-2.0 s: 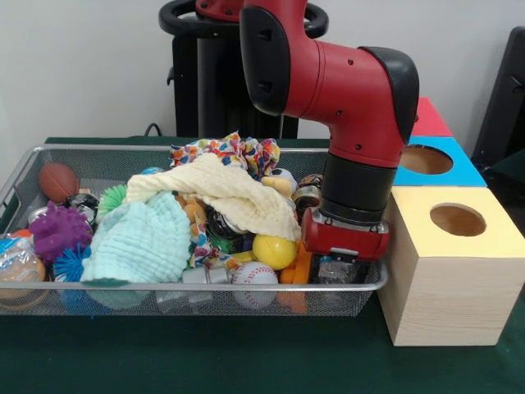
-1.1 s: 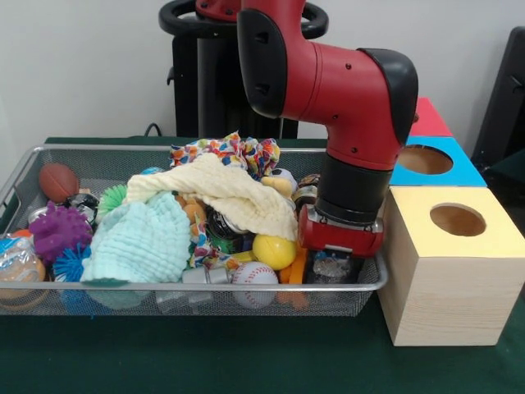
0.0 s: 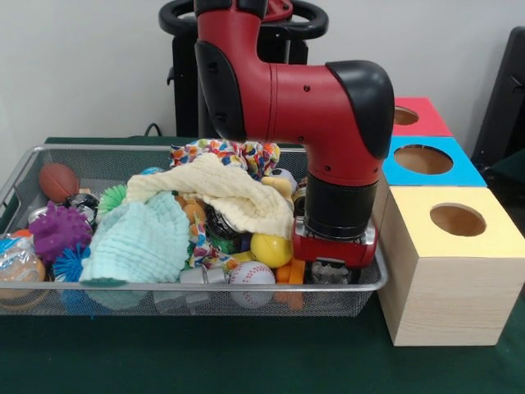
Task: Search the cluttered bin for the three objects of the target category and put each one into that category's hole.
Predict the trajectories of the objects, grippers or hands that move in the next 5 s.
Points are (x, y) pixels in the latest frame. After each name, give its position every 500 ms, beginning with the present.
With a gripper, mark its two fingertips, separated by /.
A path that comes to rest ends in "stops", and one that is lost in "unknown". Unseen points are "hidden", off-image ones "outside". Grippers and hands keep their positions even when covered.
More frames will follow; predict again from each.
clear plastic bottle with blue label: (329, 257) (329, 257) (331, 254) (332, 252) (332, 252) (333, 251) (334, 244) (337, 229) (344, 216) (349, 207) (355, 199)
gripper: (338, 303)/(308, 299) (340, 304)/(309, 300) (340, 296)/(310, 292) (342, 283)/(312, 279) (337, 281)/(318, 279) (335, 281)/(318, 278) (338, 275)/(321, 273) (343, 245)/(325, 243) (350, 223)/(332, 220) (356, 212)/(337, 209) (360, 204)/(341, 202)

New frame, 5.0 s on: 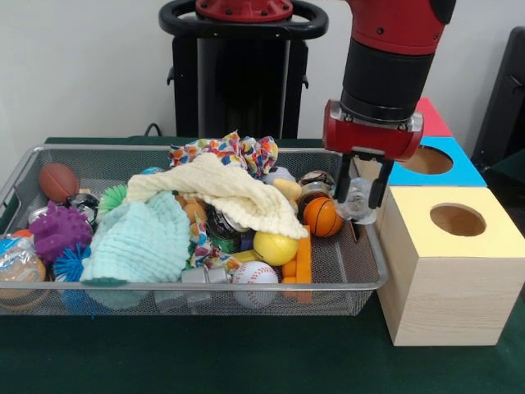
clear plastic bottle with blue label: (355, 199) (363, 185) (369, 168) (371, 159) (371, 152) (375, 142) (381, 128) (392, 110) (399, 107) (404, 108) (415, 114)
gripper: (361, 204)/(341, 201) (378, 181)/(359, 179) (391, 148)/(372, 145) (388, 135)/(368, 131) (390, 130)/(370, 126) (394, 124)/(375, 120) (401, 108)/(382, 104) (411, 91)/(392, 87) (422, 86)/(404, 82) (426, 87)/(408, 82) (437, 94)/(419, 90)

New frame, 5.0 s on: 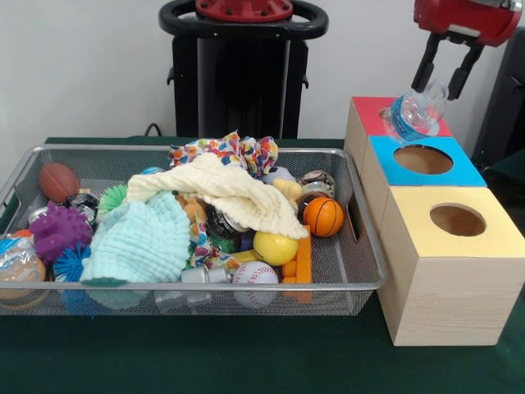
clear plastic bottle with blue label: (415, 114) (419, 119) (421, 120) (419, 123) (419, 126) (424, 126) (427, 128) (426, 134) (425, 139) (428, 141) (433, 143)
gripper: (437, 94)/(419, 90) (443, 99)/(424, 95) (444, 99)/(426, 95) (442, 105)/(423, 100) (441, 107)/(423, 103) (447, 107)/(429, 103) (451, 109)/(433, 104) (448, 118)/(431, 114) (447, 123)/(430, 119) (449, 126)/(432, 122) (456, 127)/(439, 123)

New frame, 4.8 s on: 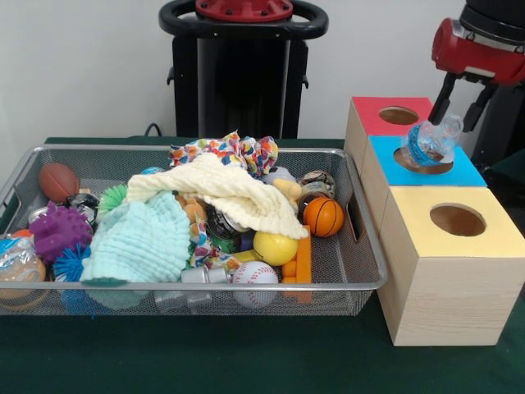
clear plastic bottle with blue label: (431, 143) (436, 144) (440, 146) (448, 149) (451, 150) (451, 150) (447, 150) (438, 149) (429, 149) (425, 152) (423, 155)
gripper: (453, 127)/(435, 123) (458, 127)/(441, 123) (461, 128)/(443, 124) (472, 133)/(454, 129) (475, 135)/(457, 132) (475, 135)/(457, 132) (471, 135)/(453, 132) (459, 133)/(442, 130) (450, 132)/(432, 129) (443, 139)/(426, 136) (440, 143)/(423, 140)

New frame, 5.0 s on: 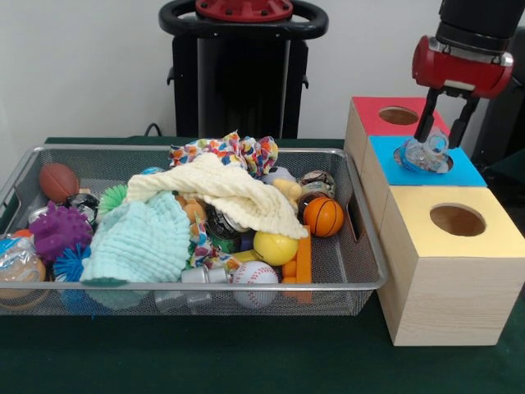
gripper: (440, 143)/(423, 139) (438, 146)/(421, 143) (436, 148)/(419, 144) (431, 147)/(415, 144) (432, 147)/(415, 144) (436, 148)/(410, 143) (439, 149)/(407, 143) (440, 146)/(408, 140) (404, 119)/(371, 111) (284, 96)/(250, 84) (215, 100)/(182, 87)

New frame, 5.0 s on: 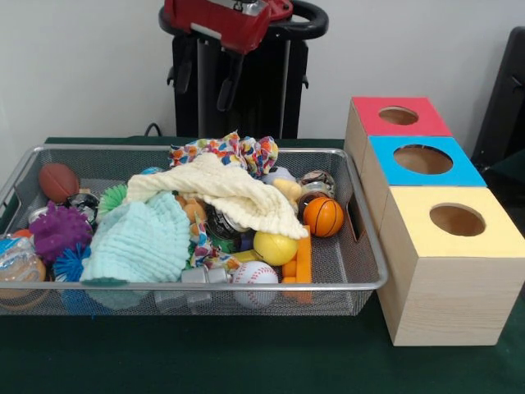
gripper: (214, 101)/(181, 88) (209, 119)/(176, 107) (195, 131)/(161, 120) (186, 142)/(151, 131) (182, 157)/(147, 148) (167, 175)/(132, 167) (158, 184)/(124, 176) (151, 188)/(116, 181) (145, 197)/(109, 188) (138, 219)/(100, 210) (140, 232)/(103, 223)

